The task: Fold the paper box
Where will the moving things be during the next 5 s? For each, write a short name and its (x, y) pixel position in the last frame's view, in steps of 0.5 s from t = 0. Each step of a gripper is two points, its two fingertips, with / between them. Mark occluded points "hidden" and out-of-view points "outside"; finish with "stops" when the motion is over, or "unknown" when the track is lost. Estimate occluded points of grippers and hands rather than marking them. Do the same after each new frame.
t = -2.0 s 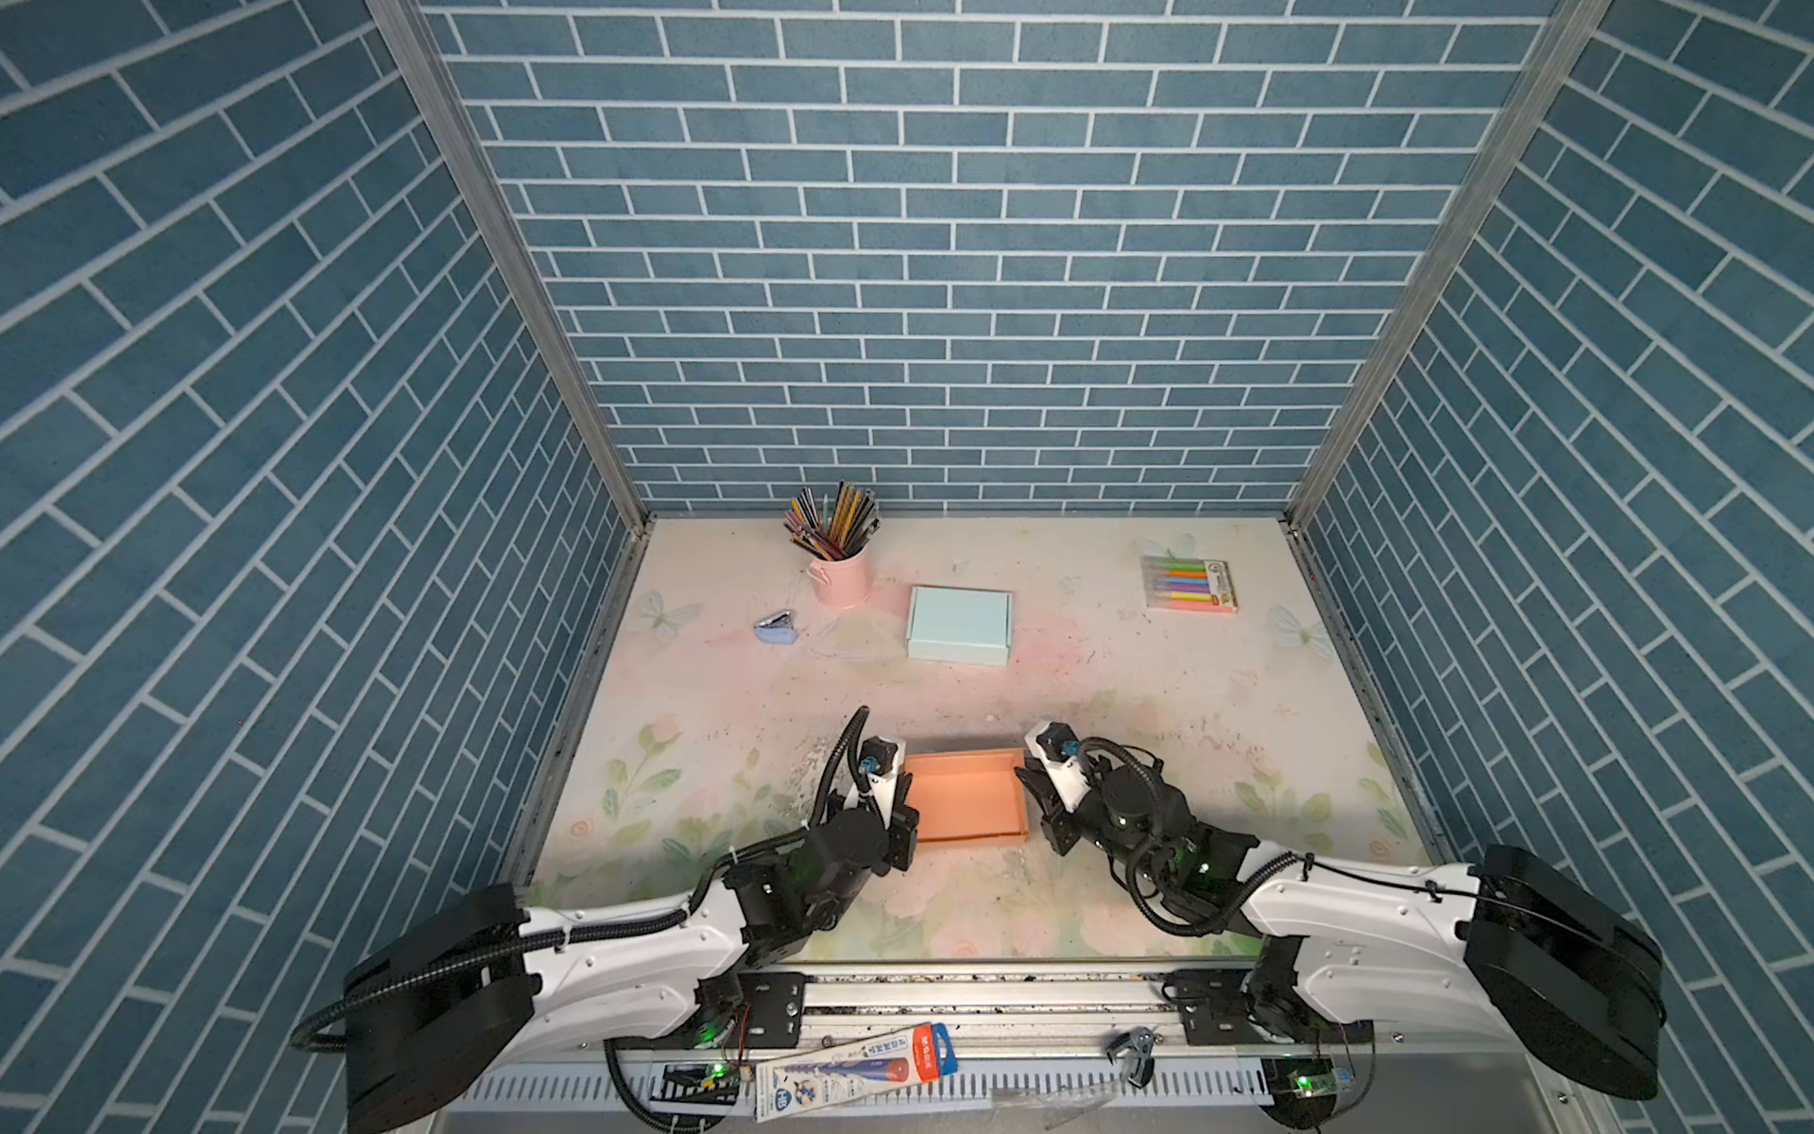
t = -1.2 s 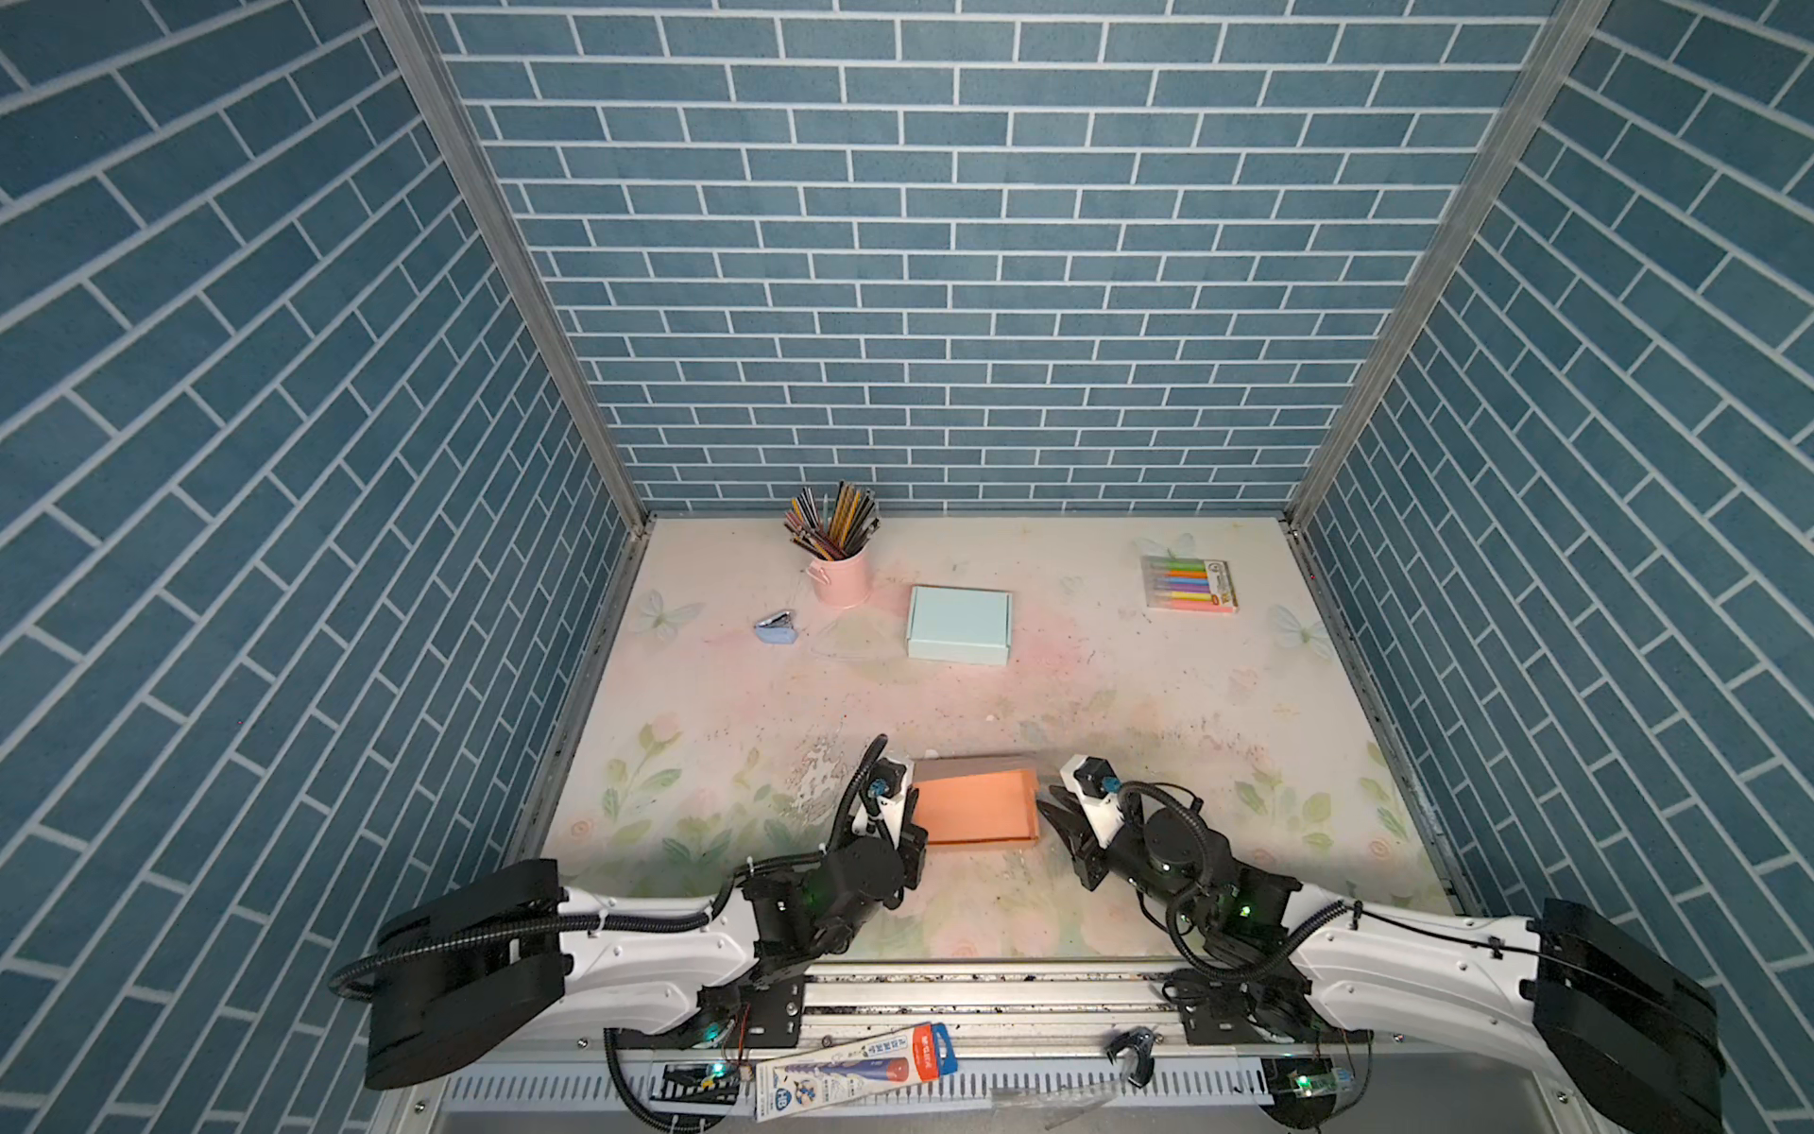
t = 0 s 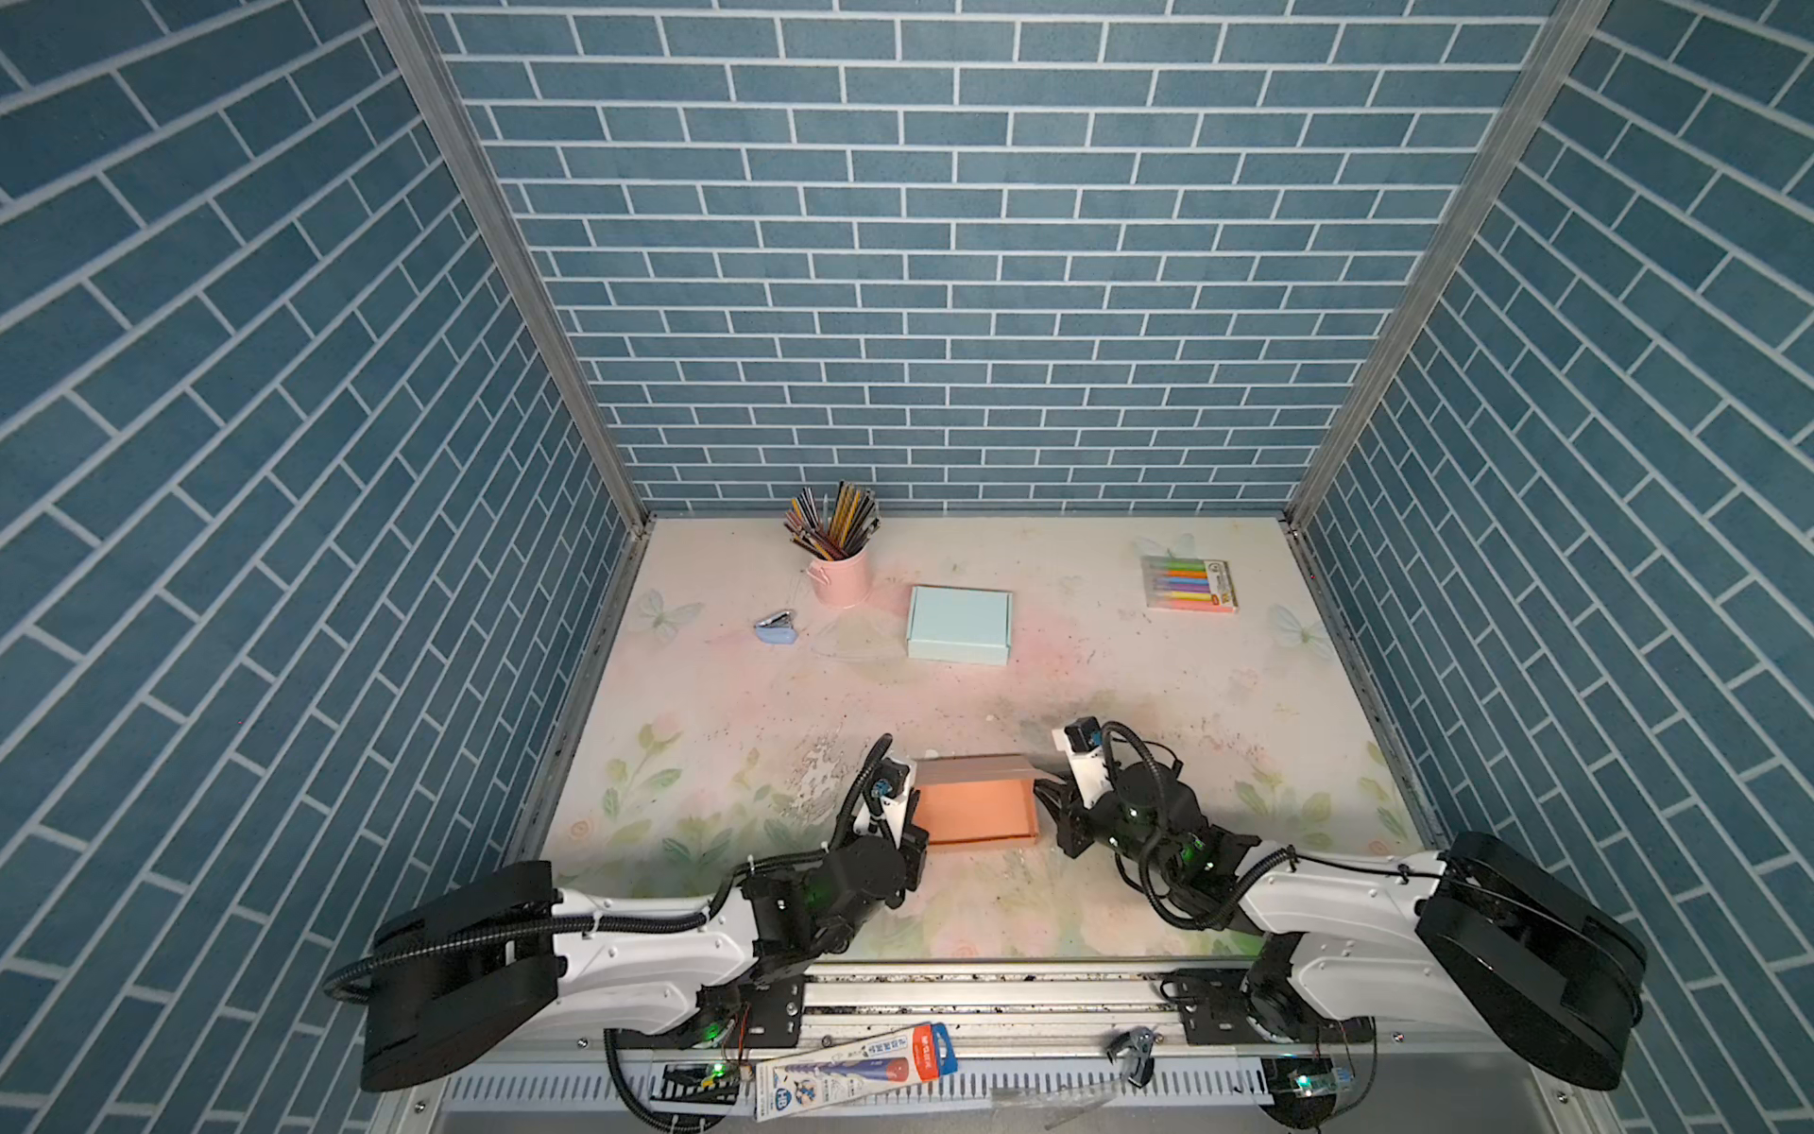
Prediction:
robot's left gripper: (916, 796)/(917, 796) (915, 797)/(916, 797) (917, 805)/(918, 806) (911, 824)/(937, 840) (898, 846)/(954, 879) (880, 812)/(939, 825) (891, 810)/(936, 820) (892, 819)/(931, 828) (889, 831)/(937, 848) (900, 853)/(947, 869) (916, 851)/(961, 868)
robot's right gripper: (1029, 784)/(1033, 781) (1048, 781)/(1058, 776) (1064, 720)/(1081, 713) (998, 781)/(1010, 771) (1002, 795)/(1013, 786) (1000, 798)/(1010, 790) (1000, 800)/(1009, 792) (1003, 796)/(1025, 779) (1019, 845)/(1049, 830) (1019, 874)/(1052, 861) (1009, 873)/(1043, 859)

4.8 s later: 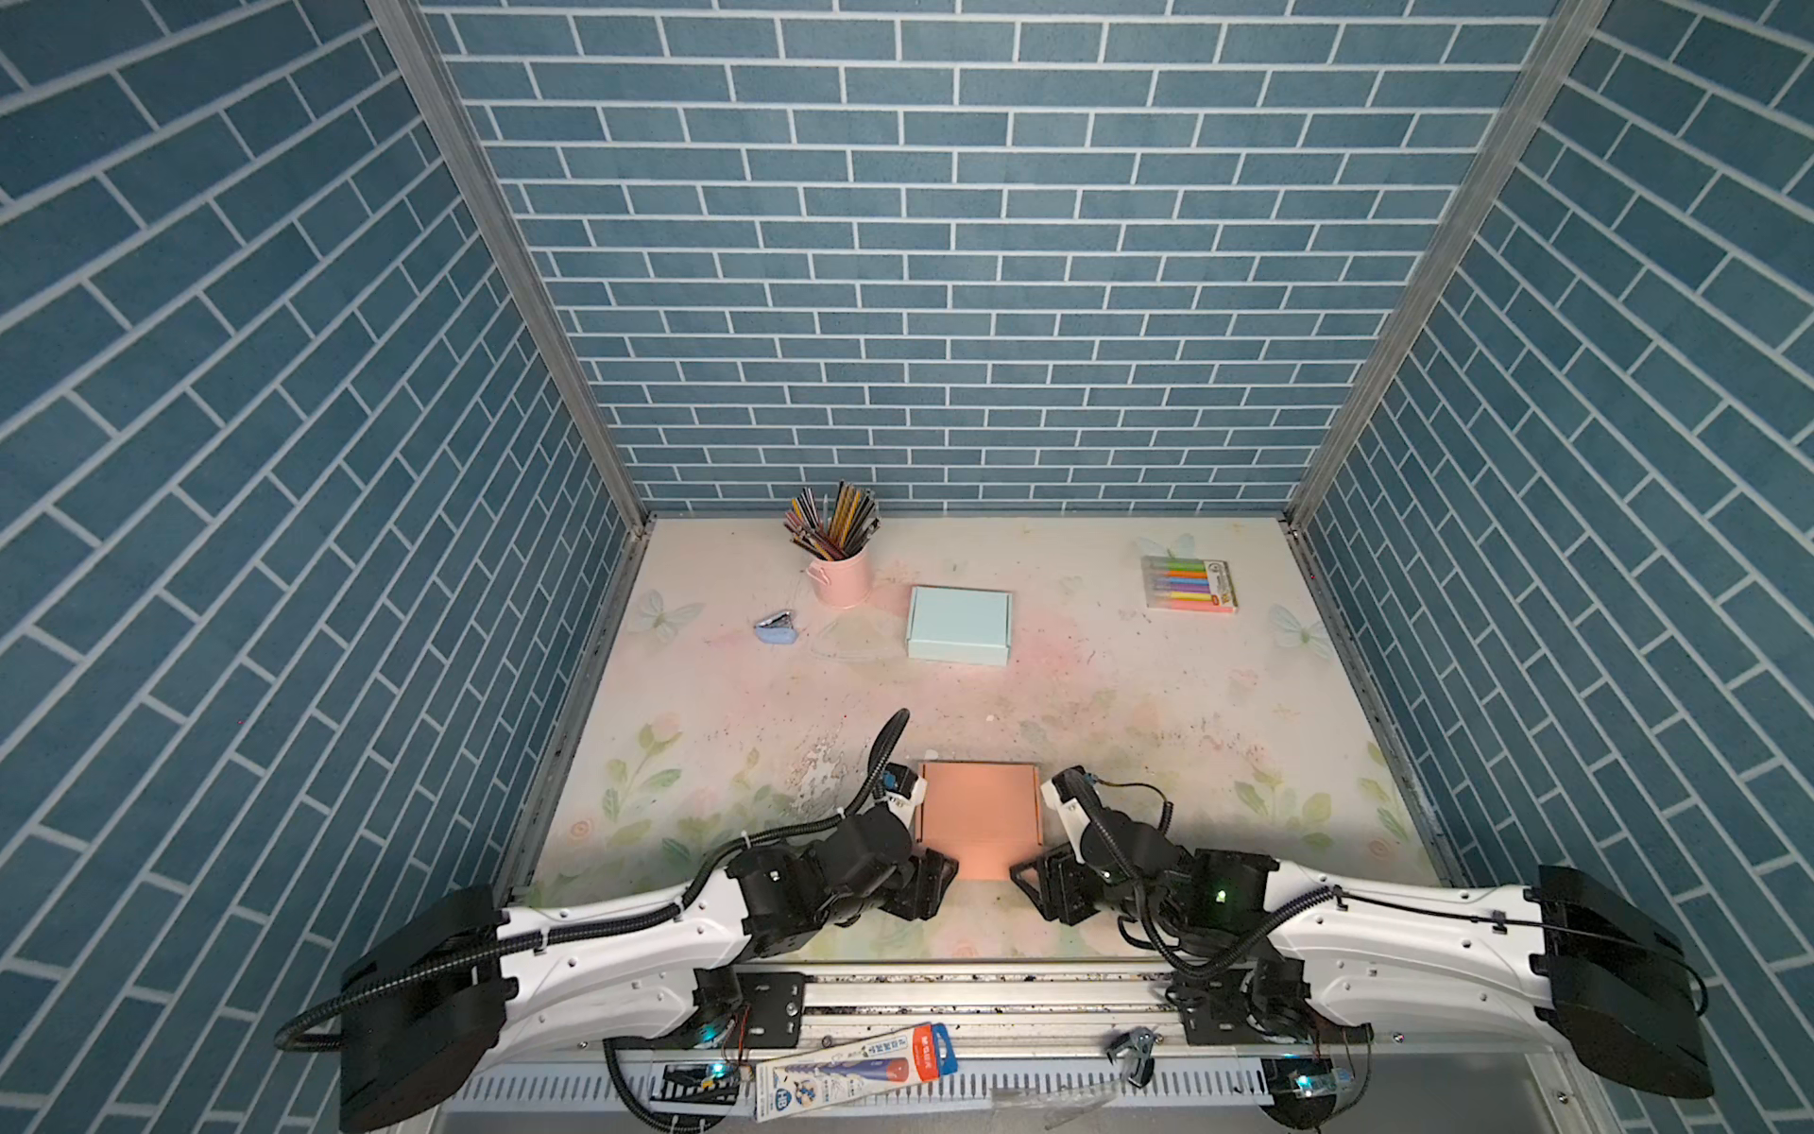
orange paper box: (981, 819) (981, 819) (983, 819) (986, 819) (989, 810) (989, 805) (989, 796) (1001, 785) (996, 782) stops
robot's left gripper: (910, 852)/(956, 868) (920, 854)/(964, 871) (922, 857)/(960, 871) (921, 854)/(951, 863) (919, 852)/(945, 860) (909, 800)/(949, 811) (933, 744)/(971, 756) (938, 747)/(974, 760) (945, 769)/(980, 783) (948, 783)/(982, 796) (926, 760)/(970, 773)
robot's right gripper: (1012, 874)/(1046, 860) (1008, 875)/(1041, 860) (1018, 872)/(1046, 861) (1026, 867)/(1052, 858) (1030, 863)/(1057, 855) (1035, 854)/(1061, 846) (1038, 839)/(1064, 832) (1042, 826)/(1068, 820) (1033, 812)/(1057, 806) (1022, 807)/(1045, 800) (1020, 823)/(1045, 814)

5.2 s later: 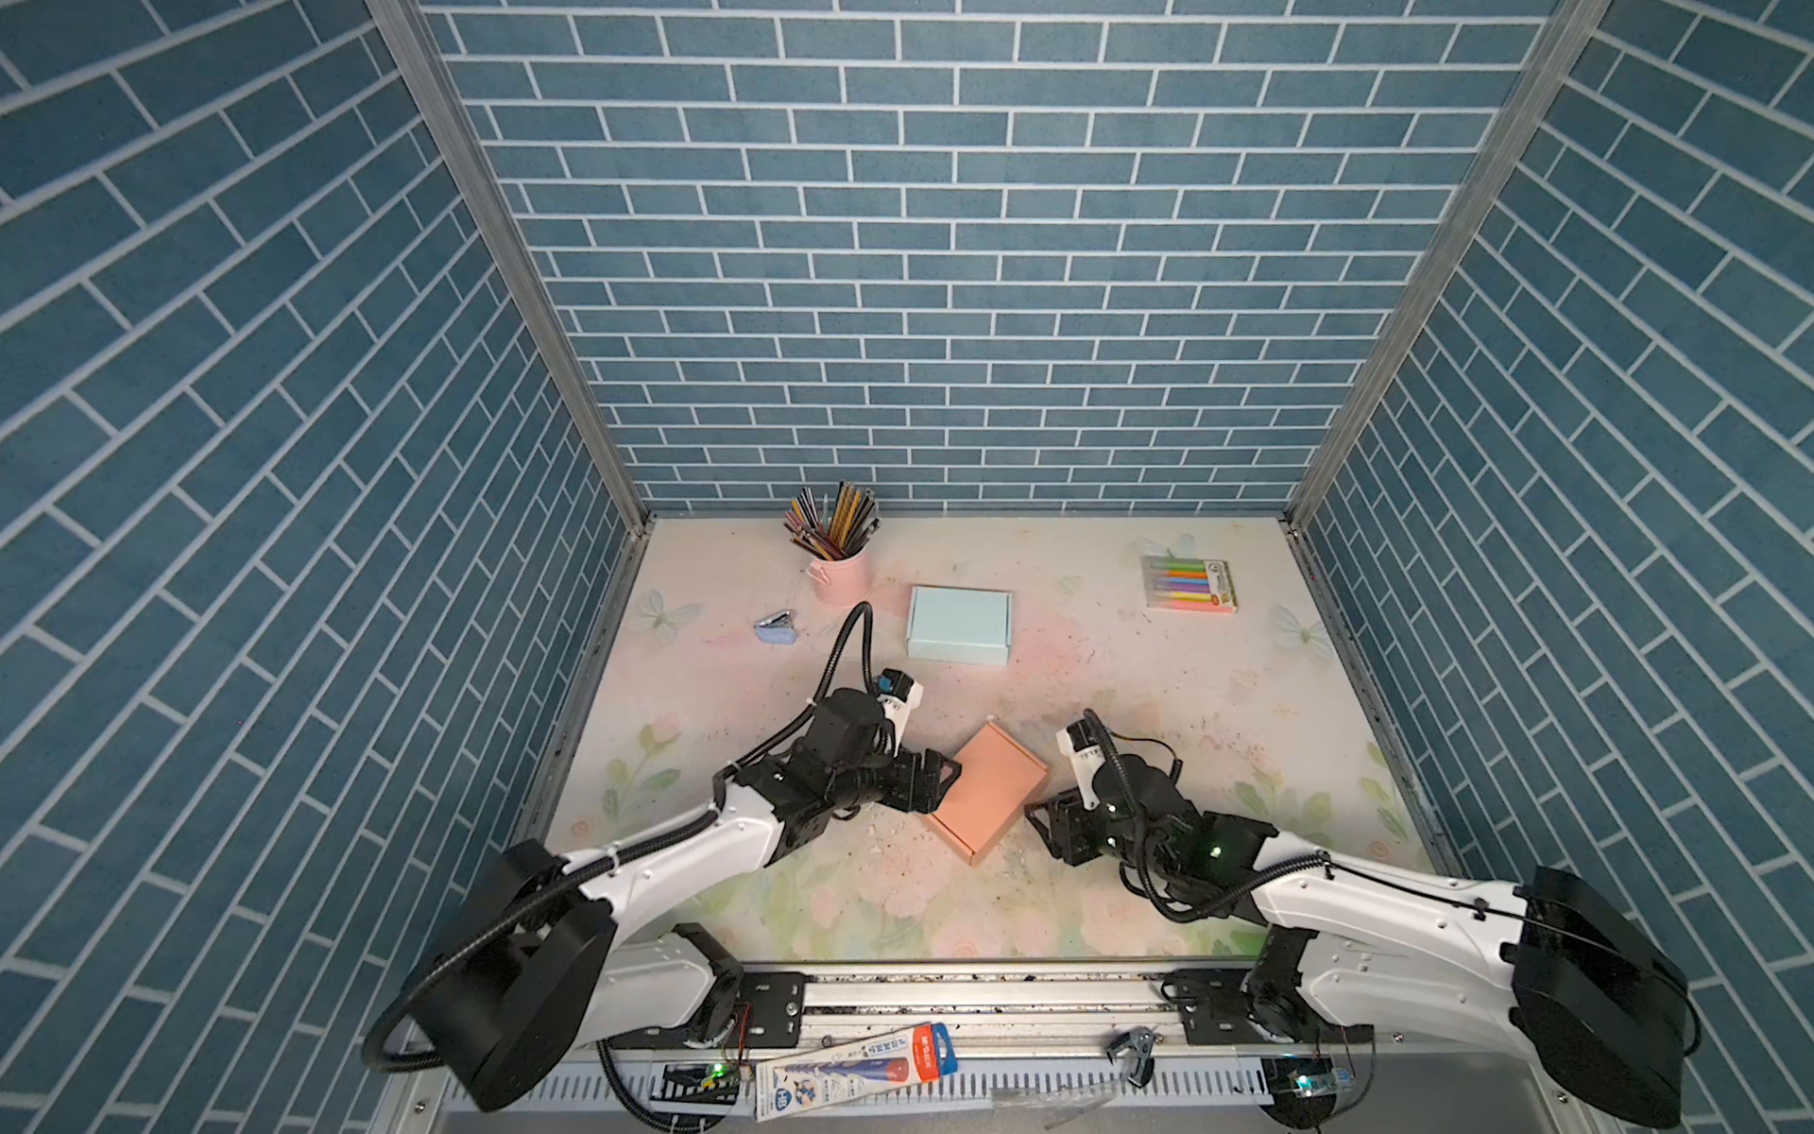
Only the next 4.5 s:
robot's left gripper: (912, 756)/(959, 770) (910, 834)/(957, 852) (926, 818)/(973, 833) (921, 791)/(964, 801) (912, 781)/(958, 790) (826, 727)/(887, 729) (715, 704)/(784, 694) (694, 699)/(760, 690) (699, 675)/(764, 668) (700, 666)/(763, 658)
robot's right gripper: (1028, 809)/(1059, 799) (1020, 753)/(1063, 744) (1003, 754)/(1039, 747) (1001, 788)/(1035, 777) (998, 805)/(1033, 795) (1056, 736)/(1112, 729) (1164, 668)/(1238, 676) (1218, 671)/(1296, 681) stops

